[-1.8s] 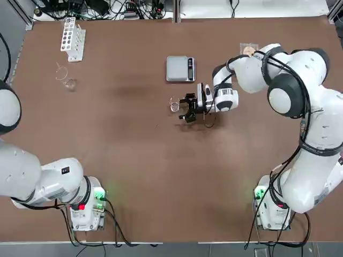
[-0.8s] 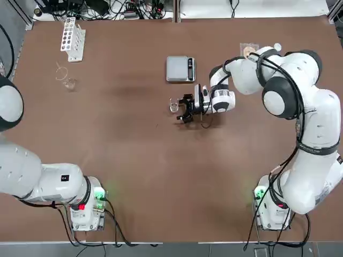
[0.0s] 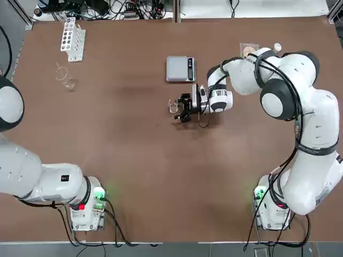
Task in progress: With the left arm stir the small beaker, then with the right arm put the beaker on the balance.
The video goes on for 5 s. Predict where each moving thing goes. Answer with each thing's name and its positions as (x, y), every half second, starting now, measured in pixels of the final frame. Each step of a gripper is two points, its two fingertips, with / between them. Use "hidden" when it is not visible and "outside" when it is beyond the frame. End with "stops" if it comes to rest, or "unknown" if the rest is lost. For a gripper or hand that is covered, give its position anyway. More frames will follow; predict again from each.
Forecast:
small glass beaker: (173, 107) (173, 107) (173, 107) (173, 105) (174, 95) (177, 79) (179, 64) (182, 57) stops
right gripper: (174, 117)/(176, 101) (172, 115)/(173, 102) (170, 114)/(171, 103) (169, 111)/(170, 102) (170, 102)/(172, 93) (173, 86)/(174, 76) (175, 71)/(177, 62) (178, 64)/(181, 54) (178, 65)/(181, 55) (178, 62)/(180, 53) (178, 62)/(181, 53)

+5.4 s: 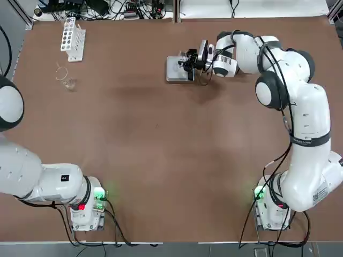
right gripper: (178, 63)/(181, 54) (179, 65)/(183, 51) (180, 66)/(184, 52) (181, 66)/(186, 53) (183, 63)/(188, 50) (185, 56)/(191, 43) (188, 42)/(195, 32) (195, 25)/(203, 19) (214, 19)/(221, 13) (246, 16)/(263, 20) (269, 14)/(288, 15)

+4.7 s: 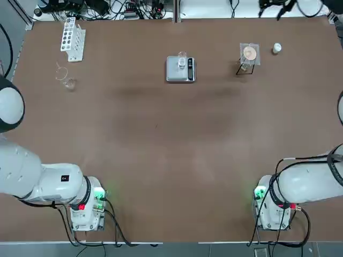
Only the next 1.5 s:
right gripper: (259, 16)/(278, 19) (275, 13)/(295, 13) (284, 10)/(304, 8) (290, 9)/(311, 5)

